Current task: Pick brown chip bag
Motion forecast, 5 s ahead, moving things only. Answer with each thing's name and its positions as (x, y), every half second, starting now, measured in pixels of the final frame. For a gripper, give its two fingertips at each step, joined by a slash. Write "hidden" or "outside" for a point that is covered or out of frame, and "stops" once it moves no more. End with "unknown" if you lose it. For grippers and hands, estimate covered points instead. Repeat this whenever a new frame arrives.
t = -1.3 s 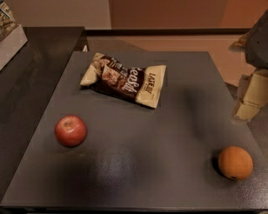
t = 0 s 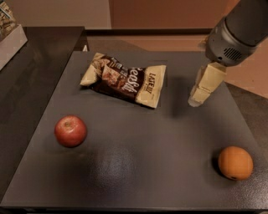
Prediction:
brown chip bag: (124, 81) (124, 81) (124, 81) (124, 81) (124, 81) (124, 81) (124, 81) (124, 81) (124, 79) (125, 73) (128, 66)
robot gripper with tan fingers: (193, 104)/(200, 46) (175, 95)/(183, 44) (159, 90)/(167, 45) (143, 88)/(151, 46) (129, 86)/(137, 47) (119, 88)/(128, 51) (112, 92)/(121, 56) (111, 92)/(120, 61) (111, 90)/(119, 67) (116, 82)/(120, 71) (121, 72)/(124, 67)

